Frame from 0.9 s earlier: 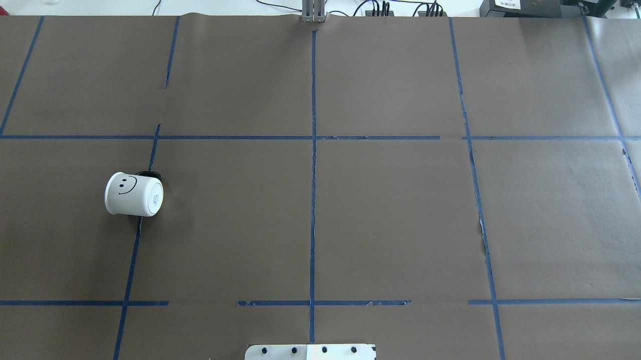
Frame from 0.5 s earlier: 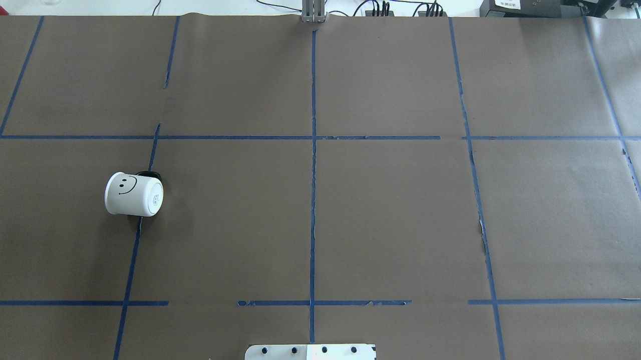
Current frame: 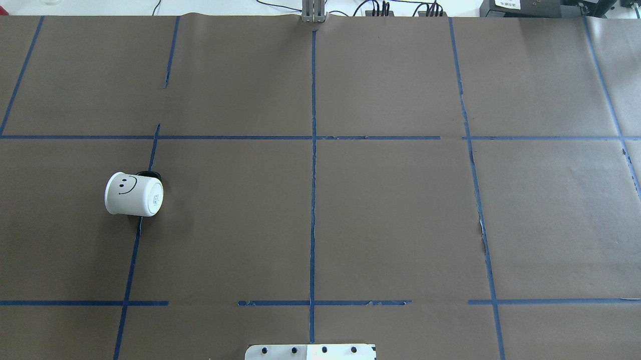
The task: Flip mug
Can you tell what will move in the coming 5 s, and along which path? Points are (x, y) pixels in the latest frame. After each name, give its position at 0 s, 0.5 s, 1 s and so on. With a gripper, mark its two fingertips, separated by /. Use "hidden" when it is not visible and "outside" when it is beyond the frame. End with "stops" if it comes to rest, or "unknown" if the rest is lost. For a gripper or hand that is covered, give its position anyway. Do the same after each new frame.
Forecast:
white smiley mug: (134, 194) (134, 194) (134, 194) (134, 194) (134, 194) (134, 194) (134, 194) (139, 189) (157, 171) (185, 154) (229, 141)
robot gripper: outside outside outside (33, 186)/(24, 195) (35, 185)/(31, 193) (55, 179)/(58, 186) (101, 180)/(102, 186) (131, 179)/(130, 186) (154, 162)/(153, 168) (190, 144)/(188, 148) (245, 126)/(241, 130)

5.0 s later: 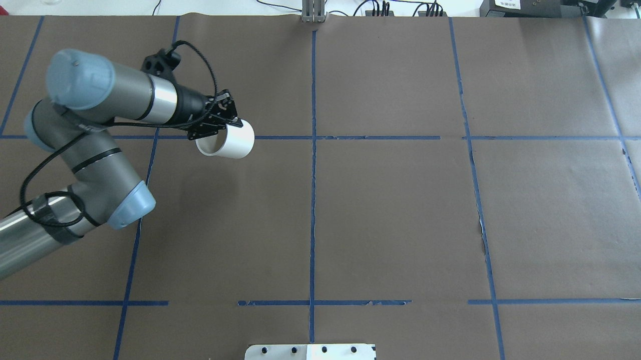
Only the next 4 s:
white smiley mug: (225, 139) (280, 167) (301, 199) stops
robot gripper: (241, 124)/(237, 128) (299, 155)/(295, 159) (318, 188)/(313, 193) (318, 178)/(307, 185) (222, 125)/(216, 129) (48, 110)/(44, 117) outside outside outside

